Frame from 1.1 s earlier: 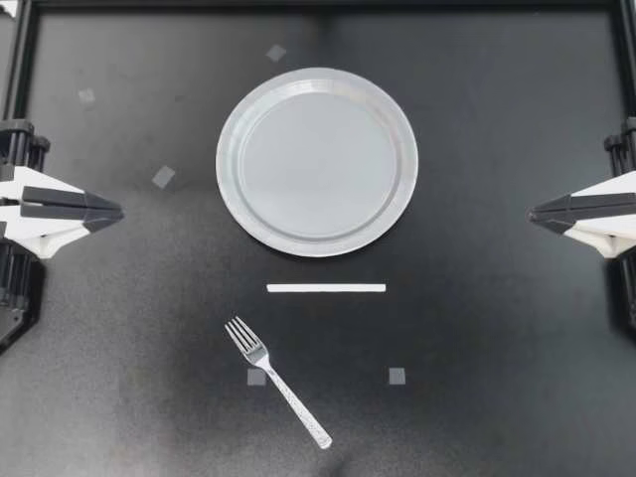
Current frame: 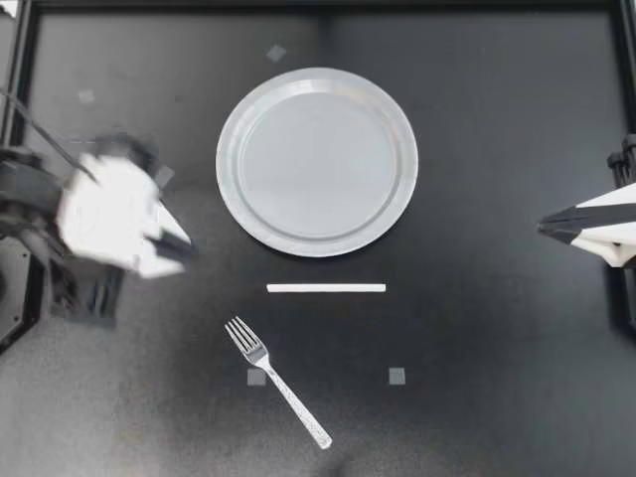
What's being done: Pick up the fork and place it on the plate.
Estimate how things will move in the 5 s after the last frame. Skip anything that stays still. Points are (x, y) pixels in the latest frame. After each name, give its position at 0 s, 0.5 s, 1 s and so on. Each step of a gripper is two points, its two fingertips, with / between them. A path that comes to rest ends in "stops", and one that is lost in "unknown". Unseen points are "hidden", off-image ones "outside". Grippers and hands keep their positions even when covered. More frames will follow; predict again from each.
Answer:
silver fork: (276, 380) (276, 380) (276, 380) (276, 380) (276, 380) (276, 380) (281, 378) (302, 369) (324, 360) (336, 332) (373, 276)
robot's left gripper: (196, 260)/(196, 261) (238, 325)/(223, 349) (274, 341)/(244, 382) (296, 368)/(264, 406) (292, 366)/(262, 402) (289, 365)/(263, 396) (288, 368)/(267, 393) (278, 378)/(274, 382) (308, 357)/(305, 362) (296, 348)/(294, 354) (370, 292)/(371, 297)
robot's right gripper: (550, 222)/(550, 222) (548, 203)/(548, 203) (545, 209)/(545, 209) (546, 211)/(546, 211) (553, 212)/(553, 212) (552, 213)/(552, 213) (552, 213)/(552, 213) (553, 213)/(553, 213) (541, 209)/(541, 209) (523, 243)/(524, 167) (518, 192)/(538, 118)

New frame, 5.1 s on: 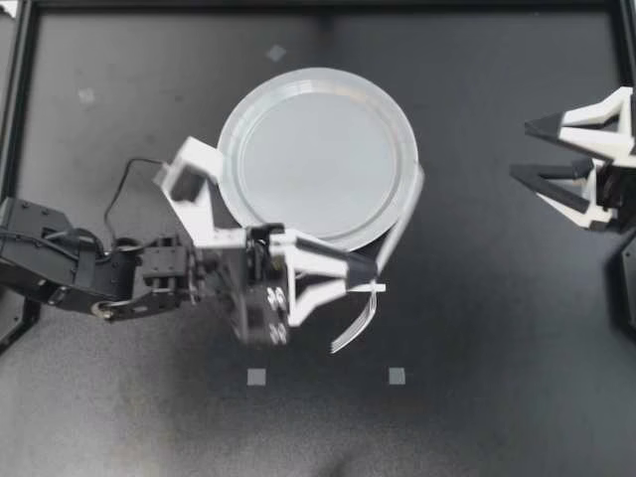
silver fork: (381, 265) (388, 258) (391, 259) (393, 263) (396, 266) (392, 186) (453, 150) (455, 185) (449, 205) (440, 208) (430, 212)
robot's left gripper: (369, 274)/(370, 277) (383, 255)/(383, 254) (383, 264)/(383, 264) (383, 264)/(383, 263) (380, 239)/(384, 262) (304, 239)/(309, 302) (288, 240)/(290, 302) (272, 240)/(272, 303) (266, 241)/(265, 303) (260, 243)/(260, 304) (254, 244)/(253, 305)
robot's right gripper: (517, 177)/(537, 116) (433, 170)/(453, 136) (403, 182)/(415, 147) (400, 176)/(402, 167) (404, 179)/(406, 170) (439, 163)/(439, 146) (538, 185)/(541, 176) (527, 234)/(532, 227) (505, 244)/(509, 237) (502, 250)/(511, 238) (486, 252)/(504, 227)

